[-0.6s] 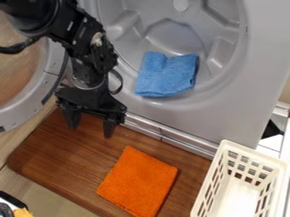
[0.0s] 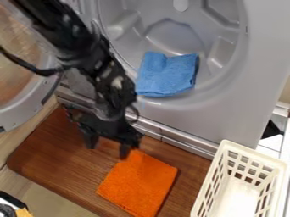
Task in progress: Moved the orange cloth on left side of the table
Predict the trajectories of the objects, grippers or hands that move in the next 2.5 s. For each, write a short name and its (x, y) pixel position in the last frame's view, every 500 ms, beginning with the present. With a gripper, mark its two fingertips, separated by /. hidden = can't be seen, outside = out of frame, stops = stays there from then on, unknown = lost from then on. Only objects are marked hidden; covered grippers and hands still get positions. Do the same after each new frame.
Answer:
orange cloth: (138, 182) (138, 182) (138, 182) (129, 172) (104, 150) (93, 139)
black robot gripper: (91, 149)/(123, 159) (110, 165)/(139, 178) (117, 173)/(144, 184) (107, 163)/(135, 172) (82, 145)/(110, 149) (73, 135)/(100, 138)

